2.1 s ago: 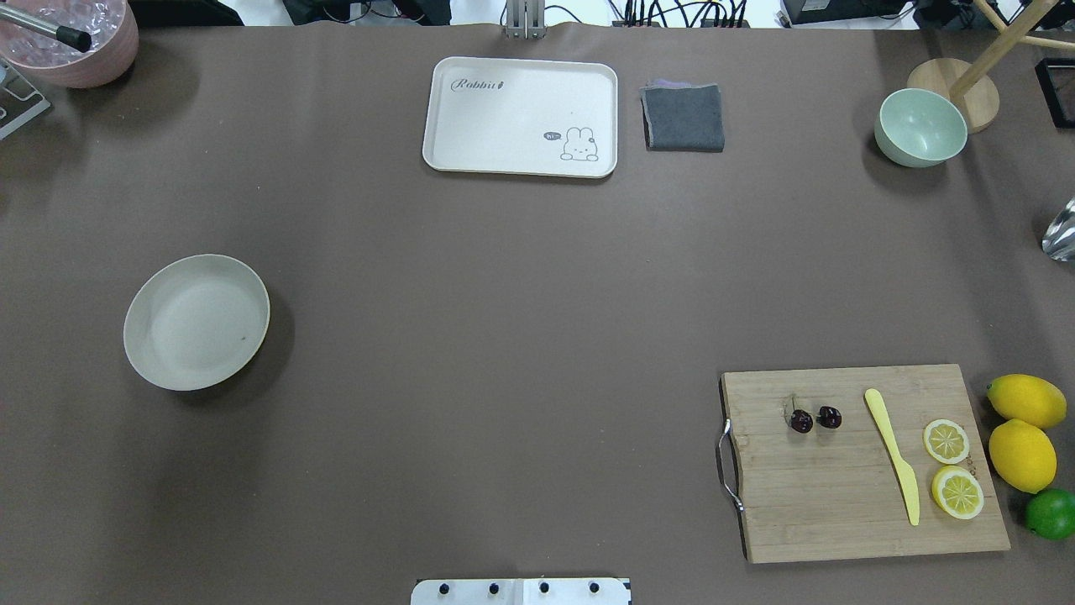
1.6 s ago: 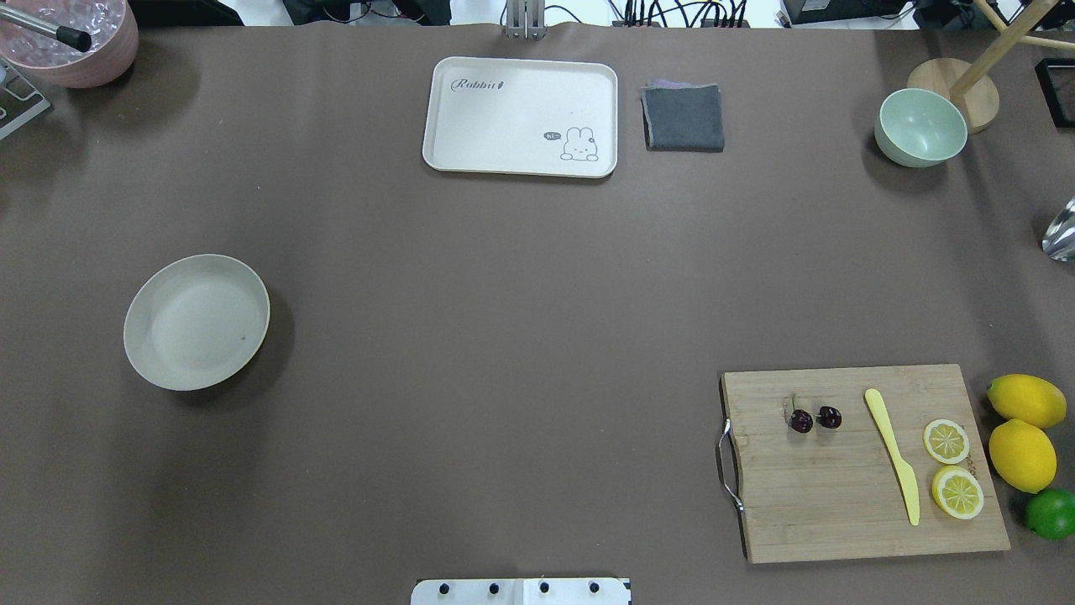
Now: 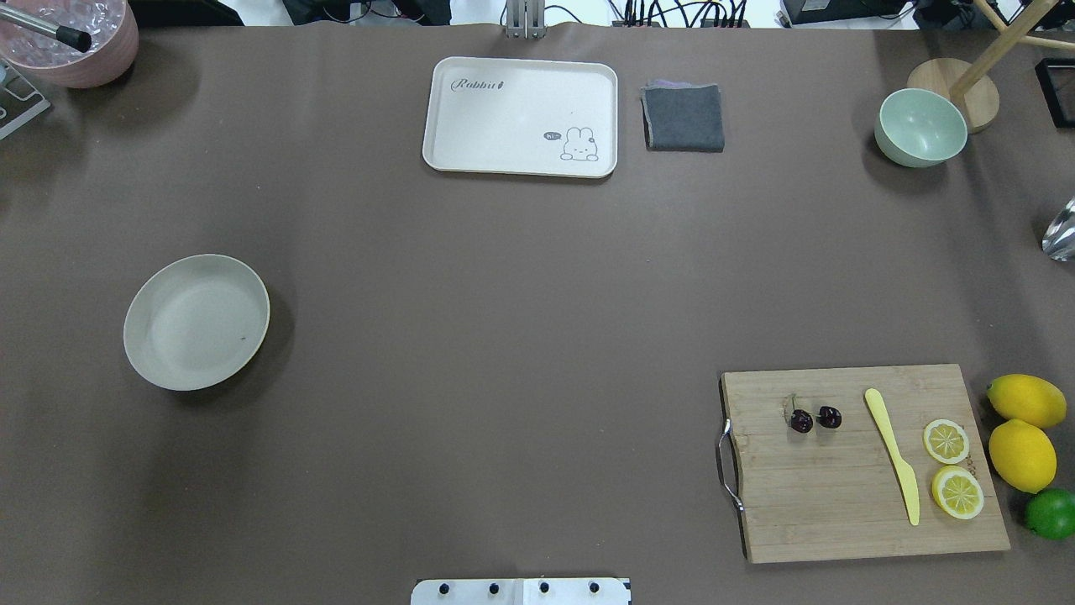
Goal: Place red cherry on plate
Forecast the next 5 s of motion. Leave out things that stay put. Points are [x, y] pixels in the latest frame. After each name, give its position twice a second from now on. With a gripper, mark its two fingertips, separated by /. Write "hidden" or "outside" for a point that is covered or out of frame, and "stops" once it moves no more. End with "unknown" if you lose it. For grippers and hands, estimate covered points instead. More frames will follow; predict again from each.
robot's left gripper: outside outside outside outside outside outside [2, 241]/[63, 240] [81, 284]/[133, 285] [96, 289]/[145, 290] [118, 297]/[164, 301] [144, 310]/[167, 312]

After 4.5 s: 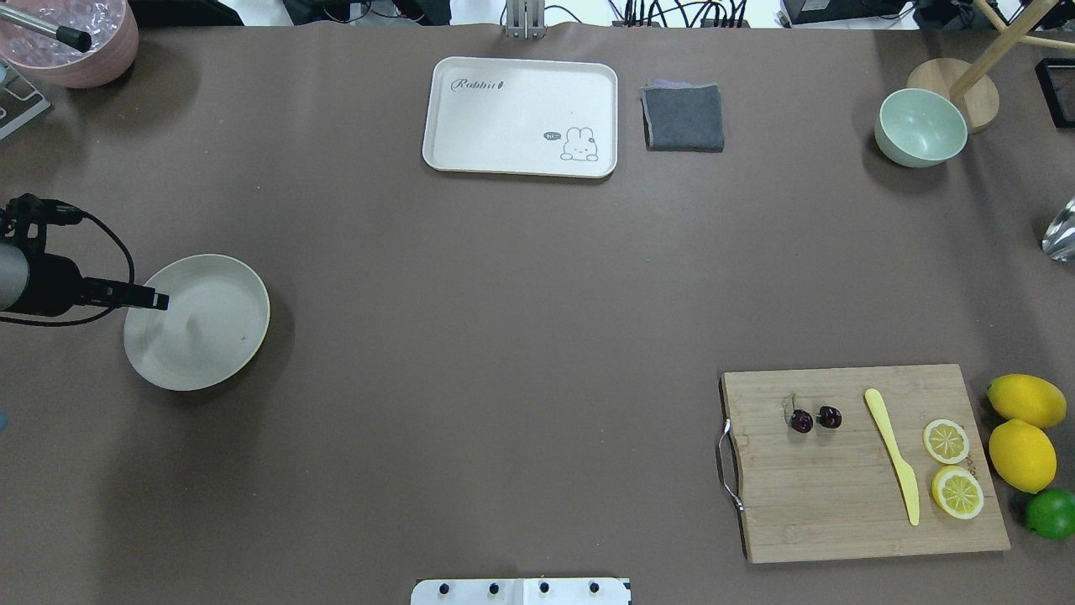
round cream plate: [197, 321] [208, 314] [219, 308] [256, 267] [355, 222] [484, 289] [540, 358] [524, 347] [511, 337] stops
robot's left gripper: [120, 298]/[165, 302] [146, 312]/[167, 314] [160, 320]/[162, 320] [180, 259]/[182, 259] [286, 213]/[288, 213] [429, 293]/[431, 293] [471, 361]/[473, 361] [461, 352]/[463, 352] [435, 339]/[438, 338] [420, 334]/[462, 326] [389, 284]/[451, 280]
robot's right gripper: outside outside outside outside outside outside outside outside outside outside [1029, 231]/outside

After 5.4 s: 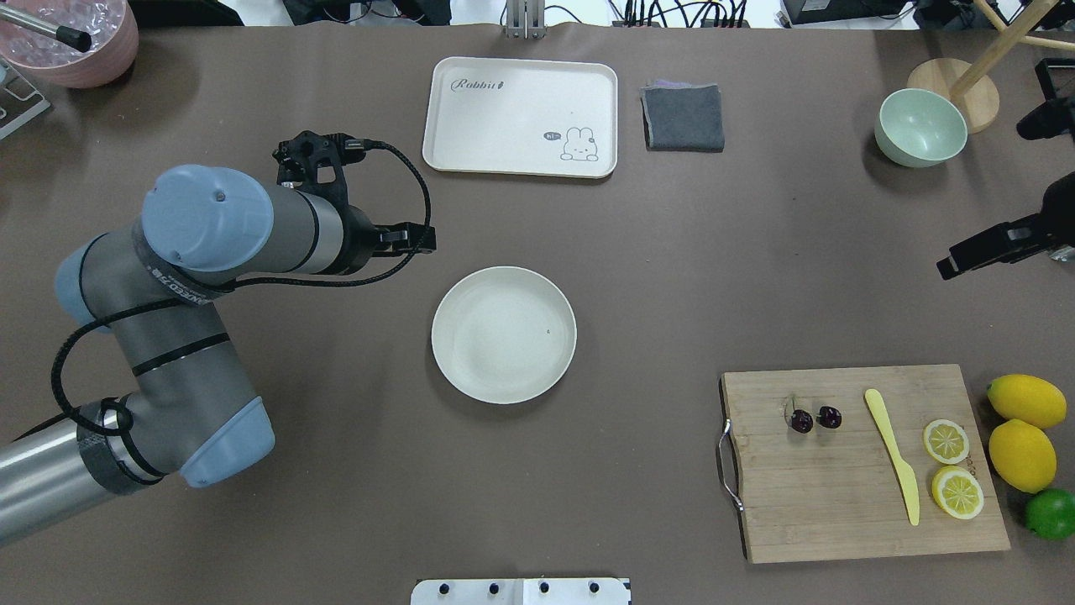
pair of dark red cherries: [815, 418] [815, 418] [815, 418] [815, 418] [815, 418] [815, 418] [813, 417] [789, 403] [743, 377] [610, 352] [533, 348]
robot's left gripper: [364, 250]/[427, 244] [329, 224]/[392, 215] [307, 219]/[372, 209] [297, 227]/[361, 217] [300, 231]/[364, 221] [300, 232]/[364, 222] [300, 233]/[364, 223] [302, 234]/[366, 224] [302, 234]/[366, 224] [295, 238]/[359, 229] [287, 243]/[350, 234]
robot's right gripper: [944, 272]/[1006, 256] [863, 328]/[914, 299] [821, 365]/[862, 329] [818, 395]/[854, 355] [824, 424]/[857, 382] [817, 431]/[847, 393] [818, 422]/[832, 404] [815, 412]/[825, 400] [756, 382]/[767, 372] [619, 354]/[634, 347] [529, 350]/[545, 343]

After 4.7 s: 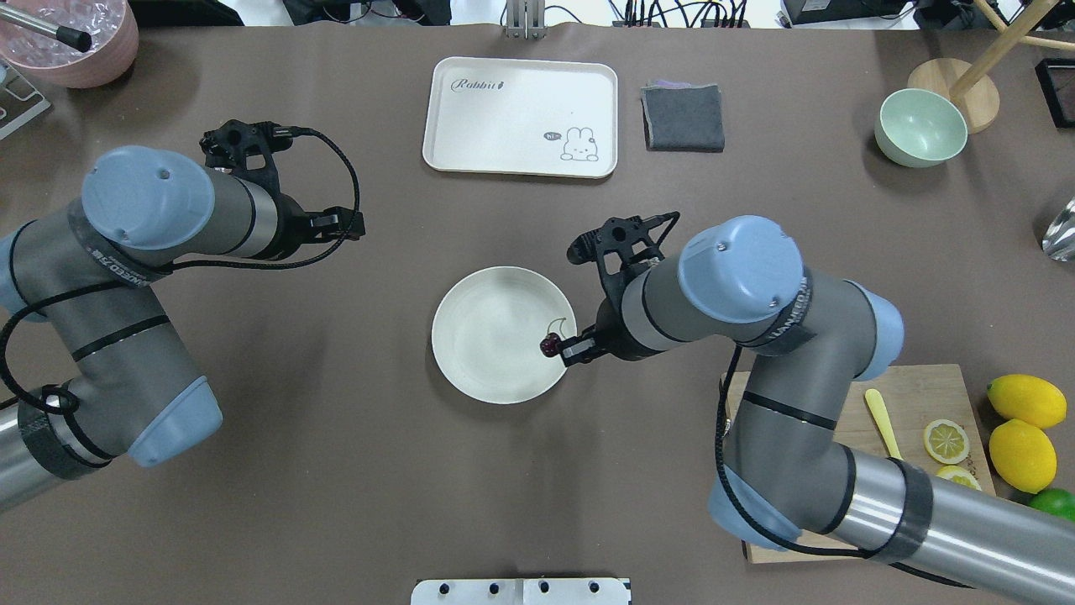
pair of dark red cherries: [563, 348] [515, 348] stops
robot's left gripper: [291, 241]/[354, 231] [283, 245]/[347, 236] [278, 248]/[341, 239] [271, 248]/[335, 239] [189, 236]/[255, 239] outside/[68, 208] outside outside outside stops
robot's right gripper: [574, 352]/[590, 345] [517, 350]/[534, 343] [510, 356]/[533, 347] [484, 350]/[544, 332] [556, 291]/[625, 277] [757, 237]/[824, 217] [1008, 201]/[1073, 181] outside outside outside outside

